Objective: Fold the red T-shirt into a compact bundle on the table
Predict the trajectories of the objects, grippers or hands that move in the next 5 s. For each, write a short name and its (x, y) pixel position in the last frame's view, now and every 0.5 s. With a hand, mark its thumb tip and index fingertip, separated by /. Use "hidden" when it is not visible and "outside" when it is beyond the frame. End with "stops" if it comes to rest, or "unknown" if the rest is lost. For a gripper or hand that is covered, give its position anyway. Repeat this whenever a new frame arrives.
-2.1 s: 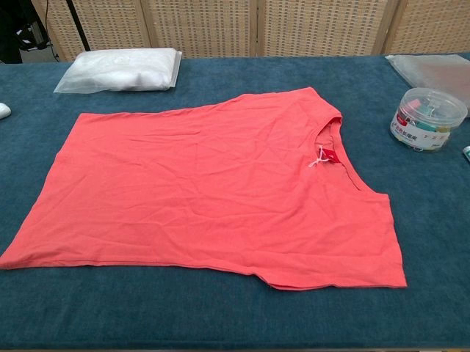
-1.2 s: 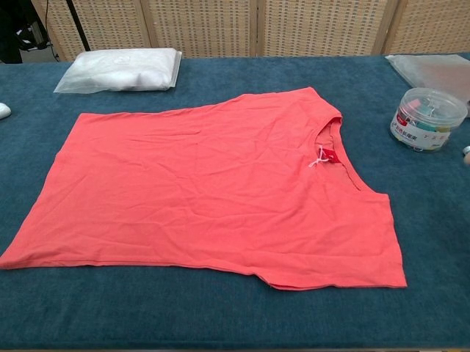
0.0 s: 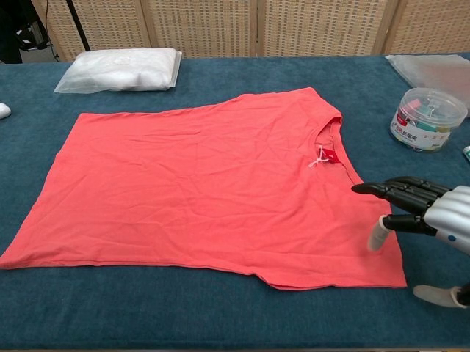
left robot hand: outside outside outside outside outside outside (0, 267)/(24, 222) (5, 274)/(25, 238) (15, 266)/(29, 246) (13, 254)/(19, 248) (7, 259)/(11, 252)
right robot hand: (415, 290)/(372, 248) (395, 280)/(358, 246) (388, 273)/(361, 251) (386, 271)/(370, 260) (381, 262)/(374, 257) (381, 256)/(375, 252) (383, 252)/(377, 247) (384, 249)/(377, 244) (384, 249)/(377, 244) (384, 251)/(377, 246) (387, 260)/(379, 256)

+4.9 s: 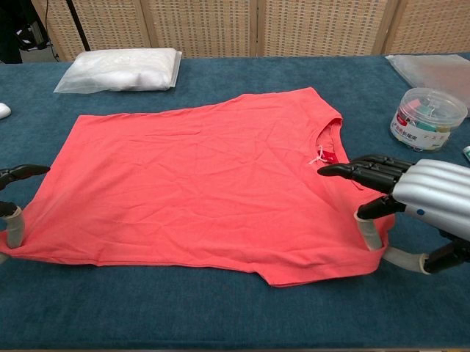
red T-shirt: (213, 190) (213, 210) (215, 234) (213, 224) (211, 190) (207, 171) (207, 161) (207, 155) (207, 154) (206, 158) (206, 158)
left robot hand: (9, 253)/(14, 246) (0, 285)/(0, 276) (0, 307)/(0, 297) (11, 242)/(18, 233) (44, 158)/(50, 150) (56, 142)/(61, 136) (59, 148)/(62, 142) (60, 146)/(61, 139) (59, 144)/(71, 131) (61, 145)/(74, 108) (45, 133)/(65, 90)
right robot hand: (383, 252)/(376, 248) (401, 292)/(391, 290) (433, 322)/(423, 321) (402, 239)/(391, 235) (356, 152)/(346, 147) (322, 100)/(314, 96) (309, 86)/(304, 81) (307, 76)/(303, 72) (319, 90)/(312, 74) (335, 103)/(314, 42) (390, 103)/(359, 26)

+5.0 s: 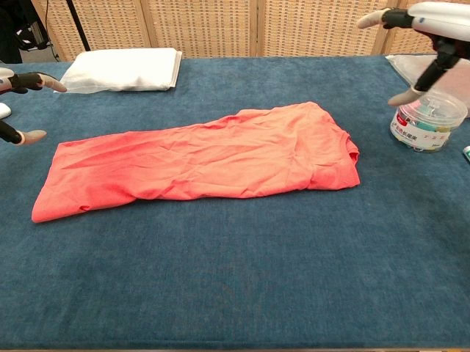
red T-shirt: (206, 158) (206, 158) (206, 158) (206, 158) (206, 158) (206, 158) (204, 158) (196, 157) (143, 156) (72, 158) (76, 159)
left robot hand: (45, 133)/(65, 90) (36, 144)/(59, 100) (34, 147)/(56, 110) (67, 149)/(82, 129) (75, 160)/(87, 140) (77, 162)/(87, 143) (76, 160)/(80, 144) (66, 153)/(66, 140) (17, 138)/(18, 124) outside outside
right robot hand: (390, 103)/(359, 26) (469, 134)/(438, 40) (469, 139)/(458, 44) (469, 145)/(452, 51) (469, 147)/(449, 55) (469, 149)/(447, 58) (469, 152)/(445, 61) (469, 153)/(443, 62) stops

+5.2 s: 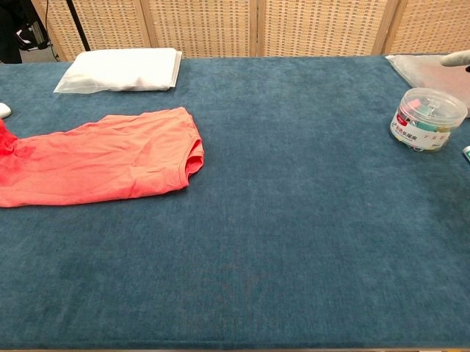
red T-shirt: (77, 160) (98, 153) (120, 153) (124, 154) stops
left robot hand: outside (73, 88)/(78, 73) (130, 97)/(134, 83) (154, 112)/(160, 93) (166, 117)/(177, 80) (130, 107)/(145, 69) (84, 127)/(105, 103) (97, 138)/(116, 115) (102, 142)/(123, 119) (106, 137)/(119, 119) (120, 127)/(130, 112)
right robot hand: (469, 153)/(441, 62) (469, 150)/(444, 59) (469, 148)/(448, 57) (469, 147)/(451, 55) (469, 147)/(455, 55) (469, 150)/(452, 58) (469, 153)/(446, 62) (469, 153)/(447, 62) (469, 153)/(449, 62) (469, 152)/(448, 62) (469, 150)/(450, 59)

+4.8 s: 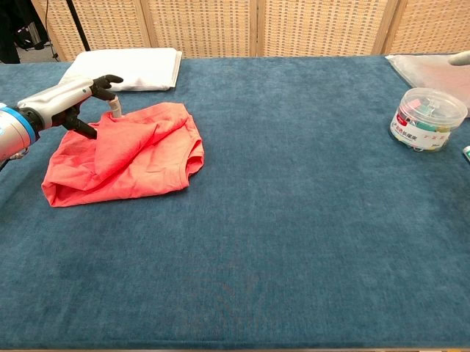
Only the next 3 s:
left robot hand: (109, 131)/(117, 117) (136, 121)/(148, 106) (160, 136)/(180, 116) (186, 150)/(219, 105) (197, 168)/(229, 97) (151, 155)/(176, 88) (162, 185)/(192, 120)
right robot hand: (469, 152)/(449, 61) (469, 147)/(453, 55) stops

